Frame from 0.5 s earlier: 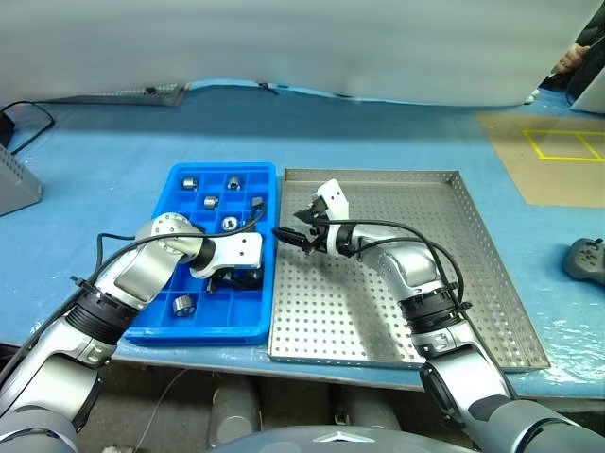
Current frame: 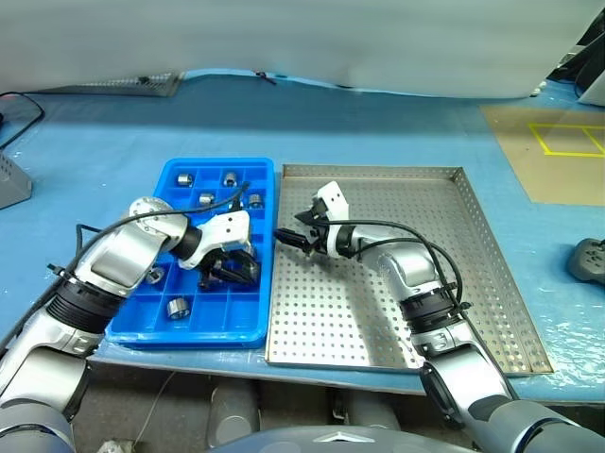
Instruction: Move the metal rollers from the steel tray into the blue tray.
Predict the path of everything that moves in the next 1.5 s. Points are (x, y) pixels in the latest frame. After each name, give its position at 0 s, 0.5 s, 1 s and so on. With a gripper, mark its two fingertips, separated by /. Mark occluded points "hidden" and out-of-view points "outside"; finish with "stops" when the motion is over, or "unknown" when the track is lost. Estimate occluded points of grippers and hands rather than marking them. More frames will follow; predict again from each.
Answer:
metal roller: (252, 272) (251, 278) (248, 299) (245, 305)
left gripper: (258, 264)/(253, 281) (254, 266)/(246, 287) (248, 280)/(240, 309) (262, 255)/(259, 293)

